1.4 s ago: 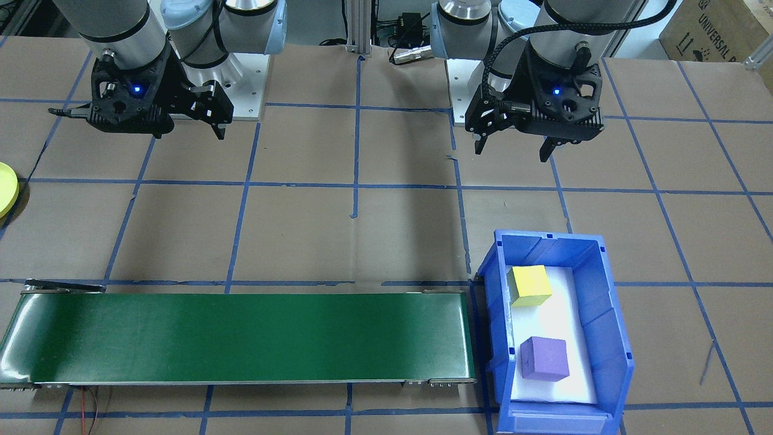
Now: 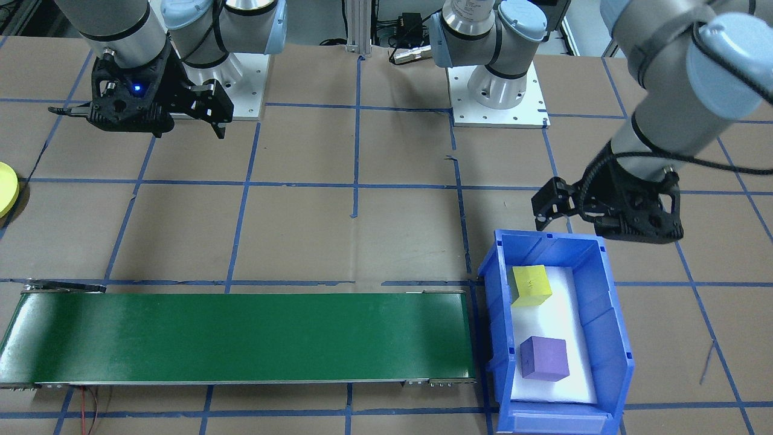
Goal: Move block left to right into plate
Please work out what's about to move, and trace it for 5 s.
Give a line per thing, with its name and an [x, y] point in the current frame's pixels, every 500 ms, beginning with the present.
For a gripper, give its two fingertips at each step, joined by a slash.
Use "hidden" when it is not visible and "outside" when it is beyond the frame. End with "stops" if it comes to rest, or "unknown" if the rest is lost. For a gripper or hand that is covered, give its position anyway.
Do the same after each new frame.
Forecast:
purple block: [543, 359] [543, 359] [543, 359] [543, 359] [543, 359] [544, 358] [551, 349] [539, 343] [500, 339] [461, 335] [436, 333]
robot's left gripper: [596, 229]/[540, 224] [612, 293]/[561, 263] [598, 348]/[570, 301] [576, 374]/[562, 325] [554, 384]/[548, 335] [548, 384]/[544, 339] [550, 375]/[547, 344] [570, 344]/[563, 310] [495, 325]/[490, 291] [451, 349]/[450, 316] [446, 349]/[447, 317]

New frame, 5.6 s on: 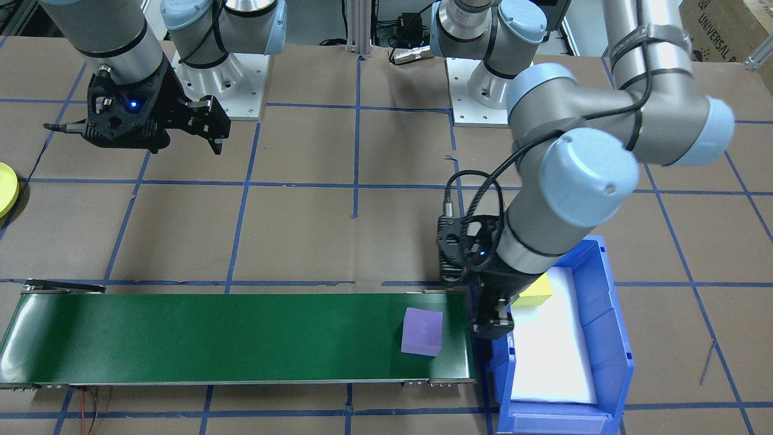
purple block: [423, 331] [403, 331] [384, 331] [365, 332] [346, 332] [327, 332] [307, 332] [288, 332] [269, 333] [249, 334] [229, 335]
yellow block: [529, 285] [529, 285] [529, 285] [529, 285] [529, 285] [529, 285] [529, 285] [529, 285] [529, 285] [536, 286] [555, 290]
robot's left gripper: [472, 329]/[468, 284] [561, 310]/[545, 265] [577, 306]/[553, 261] [573, 305]/[536, 276] [568, 299]/[529, 285] [563, 297]/[524, 292] [565, 299]/[526, 297] [563, 295]/[524, 294] [554, 292]/[516, 291] [542, 288]/[507, 286] [543, 292]/[512, 287]
robot's right gripper: [217, 148]/[157, 148] [207, 193]/[146, 195] [205, 264]/[143, 268] [212, 307]/[153, 312] [216, 318]/[158, 324] [229, 316]/[174, 322] [234, 315]/[179, 322] [241, 317]/[188, 323] [242, 325]/[190, 329] stops

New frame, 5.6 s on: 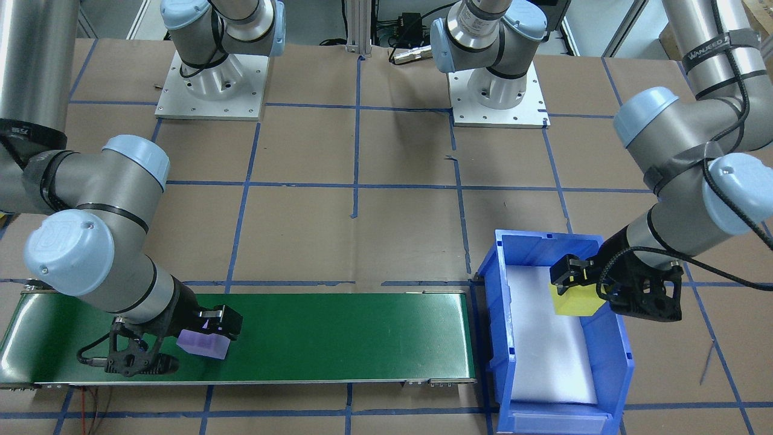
purple block: [204, 336] [142, 323] hidden hidden hidden hidden hidden hidden hidden hidden hidden
yellow block: [577, 294] [535, 297] [489, 305] [439, 316] [422, 319] [412, 320] [397, 320] [378, 320] [358, 320] [338, 321] [318, 321]
robot's left gripper: [590, 298]/[551, 292] [567, 296]/[523, 286] [490, 314]/[446, 308] [451, 319]/[409, 315] [449, 320]/[408, 316] [456, 315]/[409, 309] [481, 240]/[423, 231] [507, 148]/[448, 142] [541, 138]/[482, 138] [548, 144]/[490, 143] [551, 149]/[492, 147]
robot's right gripper: [240, 337]/[192, 336] [184, 334]/[149, 336] [48, 278]/[5, 285] outside outside outside outside outside [15, 272]/outside [108, 289]/[49, 296] [167, 300]/[114, 301]

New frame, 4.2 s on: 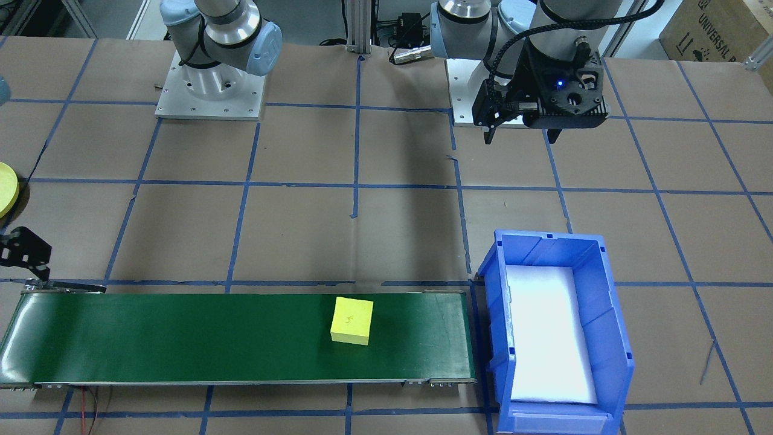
yellow block: [351, 320] [332, 321] [312, 321] [291, 321] [271, 321] [251, 321] [231, 322] [211, 323] [192, 324] [146, 310] [99, 295]
robot's left gripper: [548, 139]/[489, 140] [549, 146]/[490, 145] [552, 150]/[493, 148] stops
robot's right gripper: [47, 277]/outside [130, 294]/[74, 299] [182, 302]/[130, 301] [209, 306]/[161, 305] [212, 310]/[164, 308] [211, 314]/[163, 310] [212, 314]/[165, 310] [212, 315]/[165, 311] [214, 316]/[167, 312] [206, 317]/[169, 315] [153, 302]/[119, 304]

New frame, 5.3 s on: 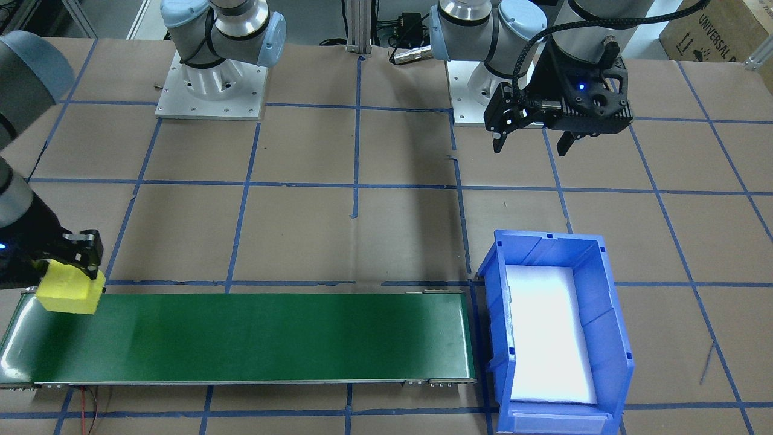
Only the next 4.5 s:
robot's right gripper: [92, 275]/[55, 278] outside outside outside outside outside [32, 198]/outside [112, 175]/[55, 175] [181, 151]/[121, 148] [222, 144]/[162, 142]

